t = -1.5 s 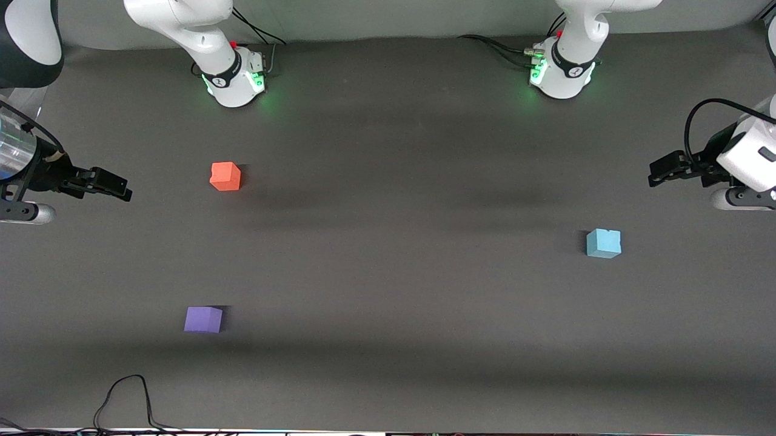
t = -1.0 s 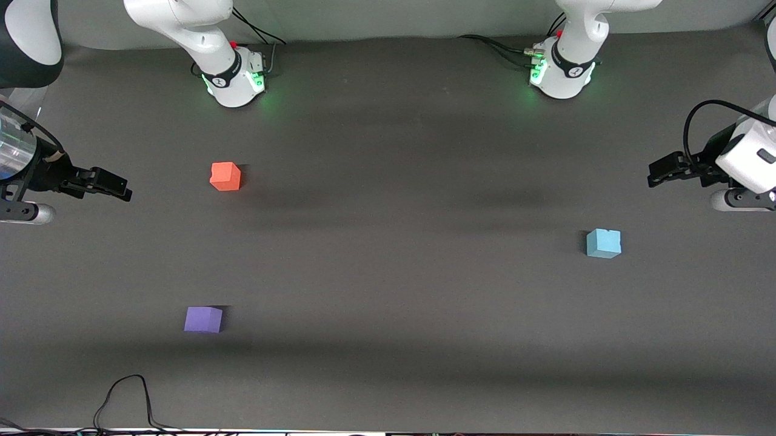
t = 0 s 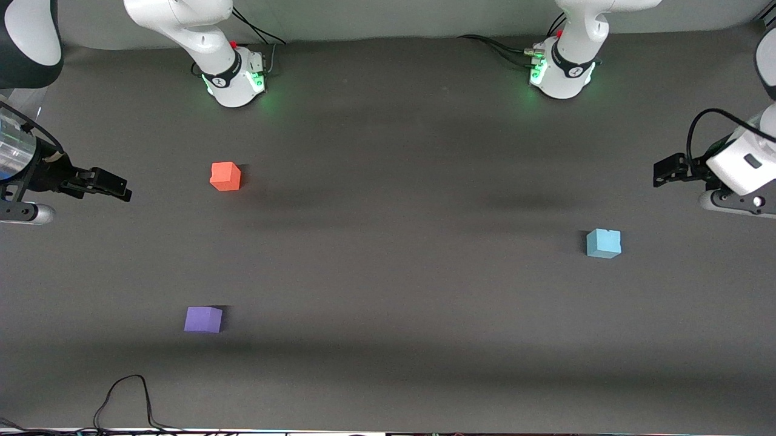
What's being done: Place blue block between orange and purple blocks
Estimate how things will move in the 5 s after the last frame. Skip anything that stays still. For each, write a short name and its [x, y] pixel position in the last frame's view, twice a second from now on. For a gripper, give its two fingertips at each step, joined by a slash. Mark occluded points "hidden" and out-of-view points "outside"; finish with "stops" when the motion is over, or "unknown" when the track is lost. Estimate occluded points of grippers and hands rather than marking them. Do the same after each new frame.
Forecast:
light blue block: [604, 243] [604, 243] [604, 243] [603, 244] [606, 243] [629, 236] [581, 214] [463, 182] [388, 190] [387, 196] hidden
robot's left gripper: [657, 184]/[705, 190] [629, 214]/[671, 220] [598, 233]/[635, 239] [585, 238]/[618, 244] [590, 241]/[611, 245] [612, 238]/[635, 242] [590, 210]/[616, 212] [444, 181]/[468, 182] [376, 187]/[395, 187] [376, 196]/[396, 194] [378, 202]/[410, 198]
robot's right gripper: [85, 194]/[128, 197] [86, 195]/[128, 197] [87, 195]/[129, 198] [83, 196]/[125, 199] [84, 196]/[126, 199] [84, 199]/[127, 201] [84, 199]/[127, 201] [83, 199]/[127, 200] [84, 199]/[127, 200] [91, 200]/[133, 200] [132, 199]/[172, 196]

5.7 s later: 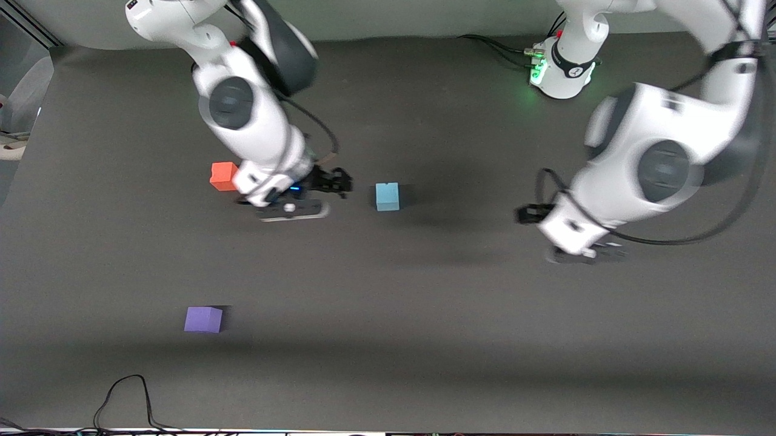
light blue block: [387, 196] [387, 196] [387, 196] hidden hidden [234, 235] [205, 236] [217, 240] stops
robot's left gripper: [524, 220]/[566, 218] [637, 214]/[682, 216] [661, 188]/[711, 188] [647, 184]/[698, 185] stops
robot's right gripper: [301, 198]/[340, 195] [364, 208]/[397, 206] [368, 204]/[398, 202] [372, 206]/[391, 206] [330, 224]/[350, 222] [212, 247]/[233, 243] [193, 247]/[212, 243] [208, 250]/[225, 246] [197, 256]/[225, 249] [163, 250]/[196, 243] [120, 220]/[161, 216]

